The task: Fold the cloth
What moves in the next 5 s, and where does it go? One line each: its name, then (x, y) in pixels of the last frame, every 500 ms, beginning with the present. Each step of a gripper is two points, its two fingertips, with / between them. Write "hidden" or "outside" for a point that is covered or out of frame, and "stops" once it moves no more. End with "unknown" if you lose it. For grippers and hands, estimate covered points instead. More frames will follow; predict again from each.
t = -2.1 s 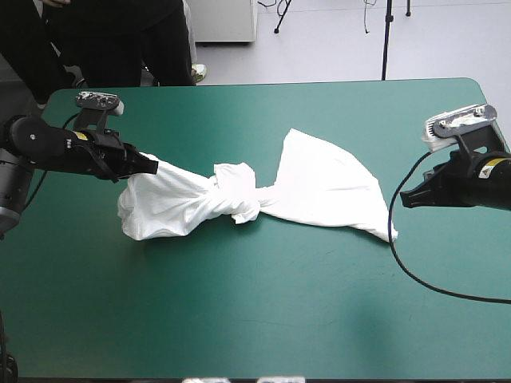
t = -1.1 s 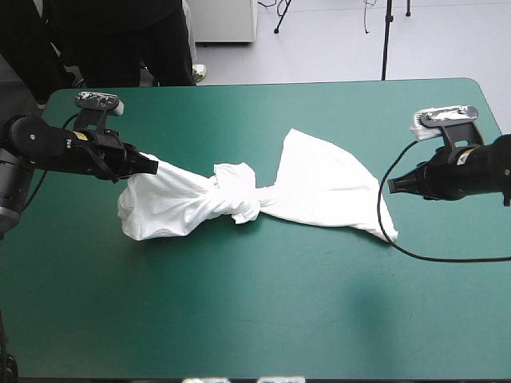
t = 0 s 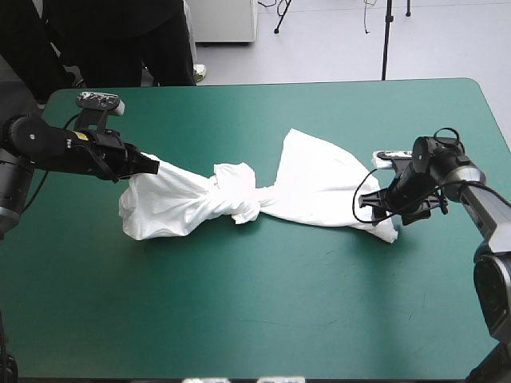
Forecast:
white cloth shirt: (252, 192) (255, 194) (253, 191) (249, 193) (246, 197) (247, 202) (254, 207) (264, 202) stops
left gripper: (142, 156)/(141, 160) (142, 156)/(141, 160) (139, 154)/(138, 159) (111, 136)/(114, 143) (79, 113)/(85, 123) (82, 112)/(88, 122) (135, 140)/(135, 147) (167, 147)/(165, 152) (179, 155)/(177, 159) (185, 142)/(167, 158) (175, 143)/(164, 168)
right gripper: (378, 221)/(393, 203) (389, 227)/(392, 223) (381, 196)/(384, 192) (418, 155)/(422, 148) (465, 112)/(470, 101) (470, 104)/(475, 92) (418, 143)/(421, 134) (389, 150)/(391, 146) (380, 158)/(383, 155) (387, 149)/(396, 135) (408, 152)/(403, 122)

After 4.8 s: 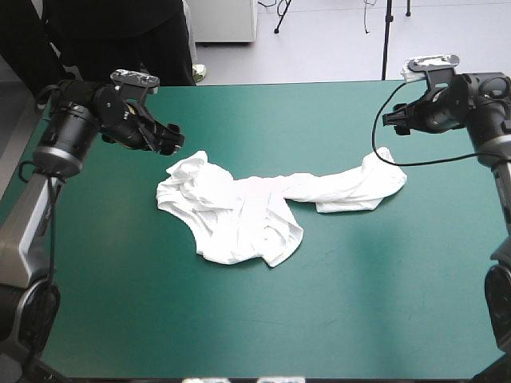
white cloth shirt: (267, 203) (267, 203) (267, 203) (267, 203) (267, 203) (267, 203) (267, 203) (269, 187) (273, 166) (272, 185) (269, 215)
left gripper: (177, 128)/(165, 154) (173, 160)/(162, 184) (171, 181)/(161, 202) (172, 187)/(164, 200) (172, 197)/(169, 201) (172, 198)/(168, 201) (171, 198)/(168, 202) (151, 165)/(149, 171) (124, 122)/(124, 130) (121, 133)/(121, 141) (124, 157)/(124, 166)
right gripper: (402, 134)/(398, 106) (414, 170)/(408, 139) (421, 195)/(414, 161) (410, 196)/(404, 165) (396, 197)/(392, 174) (394, 194)/(393, 179) (392, 191)/(394, 185) (417, 144)/(421, 139) (450, 84)/(455, 77) (447, 107)/(453, 99) (435, 152)/(440, 143)

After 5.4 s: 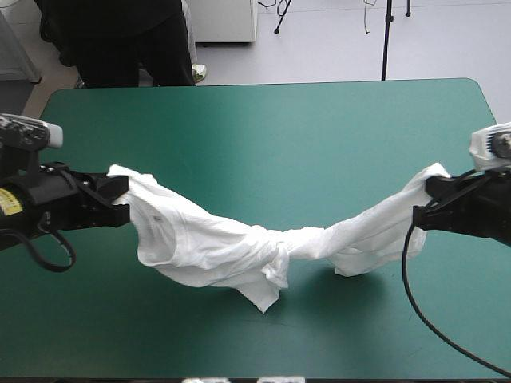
left gripper: (126, 177)/(127, 186) (156, 175)/(155, 181) (177, 168)/(175, 173) (186, 160)/(176, 175) (155, 159)/(142, 184) (142, 176)/(130, 199) (149, 200)/(137, 213) (157, 224)/(144, 228) (157, 227)/(147, 230) (156, 227)/(151, 230) (156, 227)/(152, 230)
right gripper: (426, 188)/(430, 179) (393, 174)/(396, 168) (376, 173)/(378, 169) (374, 162)/(373, 145) (398, 159)/(393, 128) (414, 188)/(407, 153) (417, 229)/(410, 195) (420, 270)/(412, 237) (408, 265)/(402, 239) (393, 254)/(391, 237) (384, 248)/(385, 239)

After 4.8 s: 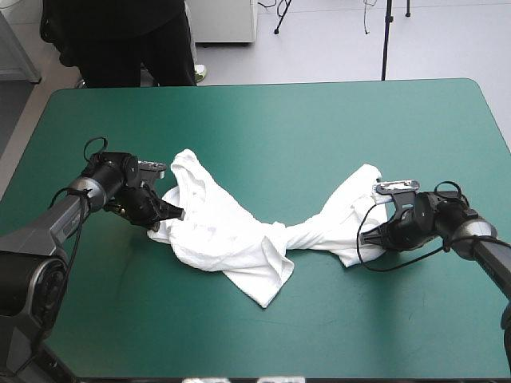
white cloth shirt: (267, 233) (266, 232) (263, 210) (264, 146) (273, 192) (277, 232) (277, 260) (272, 249) (275, 229) stops
left gripper: (156, 227)/(152, 230) (154, 223)/(151, 227) (135, 182)/(132, 186) (103, 97)/(103, 105) (106, 130)/(107, 139) (121, 166)/(122, 175) (157, 201)/(156, 208) (191, 181)/(188, 185) (200, 171)/(196, 176) (196, 166)/(182, 188) (181, 191)/(168, 213)
right gripper: (385, 248)/(385, 235) (385, 242)/(387, 237) (401, 182)/(404, 175) (441, 88)/(446, 78) (432, 139)/(437, 130) (414, 186)/(419, 179) (390, 216)/(394, 210) (378, 196)/(382, 192) (373, 168)/(377, 163) (382, 176)/(375, 150) (407, 187)/(399, 154)

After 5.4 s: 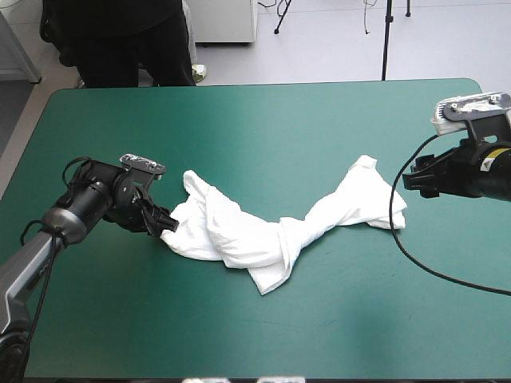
white cloth shirt: (275, 228) (276, 228) (276, 228) (276, 228) (276, 228) (274, 206) (274, 131) (265, 120) (261, 148) (260, 174) (263, 200)
left gripper: (168, 213)/(155, 235) (168, 222)/(160, 235) (168, 231)/(164, 235) (168, 231)/(164, 235) (168, 231)/(164, 235) (153, 201)/(150, 205) (105, 95)/(105, 102) (32, 52)/(34, 62) (3, 60)/(3, 71) (9, 83)/(12, 93) (61, 121)/(62, 130)
right gripper: (429, 196)/(420, 159) (418, 215)/(410, 182) (407, 234)/(400, 205) (401, 233)/(399, 215) (396, 232)/(398, 225) (409, 197)/(412, 192) (464, 80)/(468, 72) (503, 74)/(504, 65) (509, 93)/(509, 81) (509, 137)/(509, 125) (469, 156)/(471, 146)

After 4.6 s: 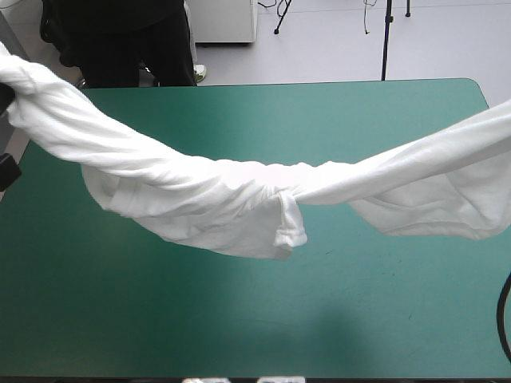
white cloth shirt: (260, 178) (263, 203) (267, 229) (271, 199) (273, 202) (270, 201) stops
left gripper: (10, 86)/(14, 97) (70, 127)/(71, 136) (129, 169)/(128, 175) (157, 142)/(155, 149) (177, 158)/(168, 168) (161, 144)/(150, 170) (177, 186)/(166, 214) (197, 199)/(188, 223) (200, 211)/(192, 222) (197, 217)/(191, 222) (195, 217)/(192, 221)
right gripper: (509, 144)/(509, 132) (462, 158)/(464, 149) (413, 173)/(417, 166) (386, 163)/(389, 158) (374, 175)/(378, 171) (382, 167)/(376, 139) (416, 210)/(407, 174) (425, 231)/(416, 195) (415, 246)/(407, 212) (396, 247)/(390, 217) (375, 239)/(373, 214)

